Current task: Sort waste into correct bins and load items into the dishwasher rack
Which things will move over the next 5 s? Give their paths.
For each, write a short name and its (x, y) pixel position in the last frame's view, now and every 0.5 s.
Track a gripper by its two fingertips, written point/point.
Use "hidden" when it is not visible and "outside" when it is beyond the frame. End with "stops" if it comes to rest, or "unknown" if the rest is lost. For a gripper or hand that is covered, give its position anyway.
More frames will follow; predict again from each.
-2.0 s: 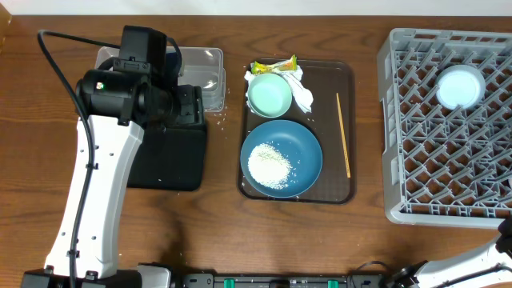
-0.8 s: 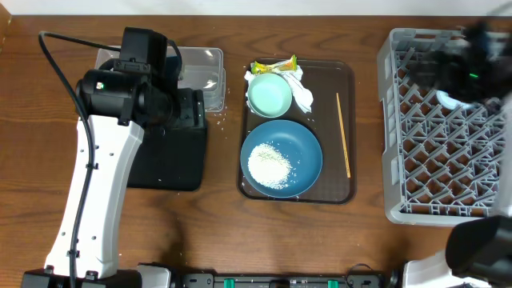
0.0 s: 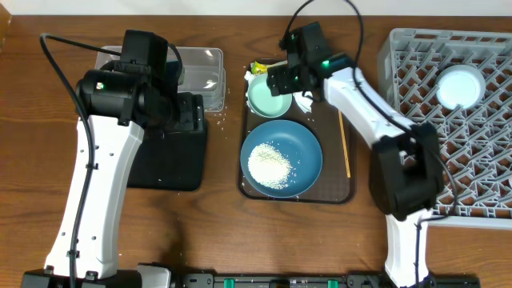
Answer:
mint green bowl: (270, 95) (269, 95) (268, 95) (273, 86) (283, 69) hidden hidden hidden hidden hidden hidden
robot's right gripper: (269, 83)/(296, 79) (276, 94)/(292, 93) (286, 96)/(290, 96) (288, 95)/(288, 95) (320, 57)/(320, 57) (470, 36)/(470, 36) outside outside outside outside outside

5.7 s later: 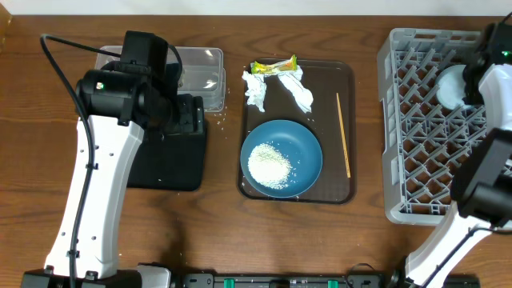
robot's left gripper: (168, 125)/(202, 122) (168, 125)/(203, 122) (168, 125)/(203, 122) (168, 125)/(203, 122) (168, 125)/(203, 122) (170, 125)/(205, 122) (186, 116)/(219, 114) (252, 126)/(283, 133) (286, 146)/(314, 157) (306, 152)/(333, 165) (307, 168)/(326, 179)
robot's right gripper: (491, 98)/outside (374, 77)/(411, 78) (311, 107)/(343, 103) (314, 118)/(350, 115) (314, 143)/(349, 140) (311, 150)/(344, 148) (361, 122)/(399, 131) (396, 134)/(435, 148) stops

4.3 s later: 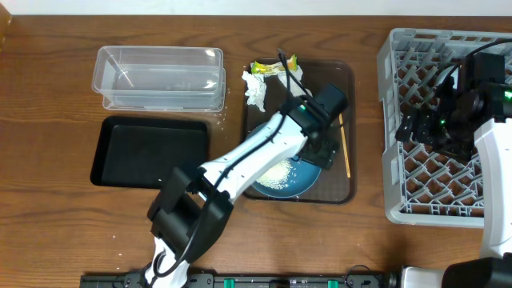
blue plate: (281, 158) (281, 158) (278, 158) (274, 152) (261, 145) (224, 133) (193, 129) (161, 125) (151, 132) (148, 131) (147, 129)
white rice: (270, 166) (270, 166) (267, 163) (262, 156) (252, 151) (216, 142) (184, 142) (153, 142) (134, 158) (134, 163) (135, 163)
robot's left gripper: (300, 149)/(328, 160) (307, 163)/(333, 177) (305, 168)/(317, 175) (306, 171)/(308, 171) (296, 158)/(297, 158) (258, 135)/(259, 135) (207, 116)/(208, 115) (170, 105)/(170, 105) (150, 110)/(150, 109) (141, 105)/(141, 104) (141, 105)/(141, 104)

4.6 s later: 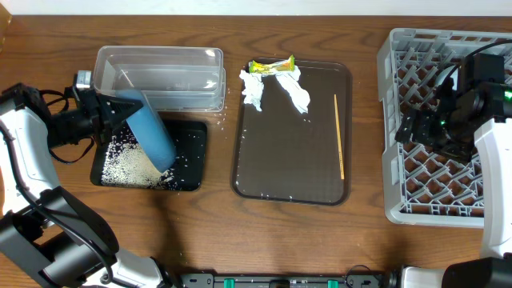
blue plate: (147, 130) (147, 129) (147, 128) (147, 126) (149, 124) (150, 124) (152, 123) (185, 128) (230, 134) (270, 139) (293, 149)
robot's left gripper: (141, 105)/(141, 104) (141, 105)/(141, 104) (140, 102)/(140, 102) (141, 106)/(141, 106) (140, 101)/(140, 101) (142, 108)/(141, 107) (141, 101)/(141, 101) (161, 107)/(161, 106) (249, 132)/(250, 132) (300, 141)/(301, 142) (314, 142)/(319, 144)

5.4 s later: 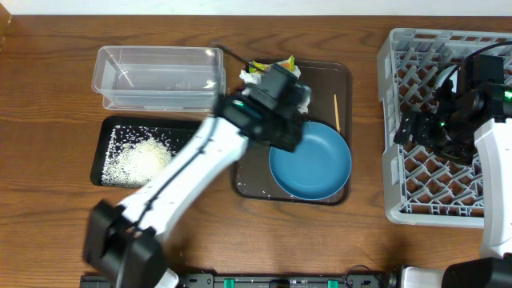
blue plate: (310, 160) (310, 160) (310, 160) (308, 160) (308, 149) (344, 93) (428, 50) hidden hidden hidden hidden
robot's left gripper: (284, 132)/(298, 136) (161, 126)/(186, 118) (142, 131)/(168, 119) (142, 131)/(168, 119) (142, 131)/(168, 119) (142, 131)/(168, 119) (142, 131)/(168, 119) (142, 131)/(168, 119) (142, 134)/(169, 122) (143, 141)/(170, 128) (143, 140)/(169, 128)
robot's right gripper: (395, 139)/(438, 154) (341, 132)/(379, 132) (334, 154)/(359, 155) (339, 165)/(349, 165) (343, 159)/(343, 159) (389, 97)/(389, 97) (484, 78)/(484, 78) outside outside outside outside

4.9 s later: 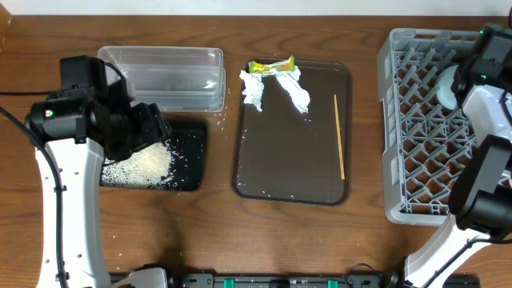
blue plate: hidden (509, 52) (489, 63) (466, 77) stops
dark brown serving tray: (293, 131) (293, 131) (293, 131) (293, 131) (293, 131) (293, 131) (292, 137) (292, 144) (293, 150) stops
yellow snack wrapper: (272, 66) (272, 66) (272, 66) (272, 66) (272, 66) (272, 66) (270, 71) (270, 78) (269, 82) stops
crumpled white napkin: (252, 89) (252, 89) (252, 89) (252, 89) (252, 89) (252, 89) (251, 94) (250, 102) (250, 107) stops
crumpled white napkin: (294, 90) (294, 90) (294, 90) (294, 90) (294, 90) (294, 90) (293, 94) (292, 100) (292, 105) stops
wooden chopstick: (339, 137) (339, 137) (339, 137) (339, 137) (339, 137) (339, 137) (339, 142) (339, 148) (340, 153) stops
robot's left gripper: (143, 140)/(170, 128) (141, 141)/(168, 128) (141, 141)/(167, 128) (141, 141)/(167, 128) (141, 141)/(167, 129) (141, 141)/(167, 128) (141, 141)/(167, 128) (141, 141)/(167, 128) (140, 140)/(167, 128) (159, 122)/(186, 114) (226, 103)/(251, 105)
robot's right gripper: outside (485, 91)/outside (414, 82)/(446, 86) (354, 123)/(371, 124) (333, 141)/(337, 141) (297, 181)/(298, 180) (289, 206)/(289, 206) (291, 214)/(291, 214) (288, 218)/(294, 217) (305, 184)/(324, 182) (340, 158)/(382, 163)

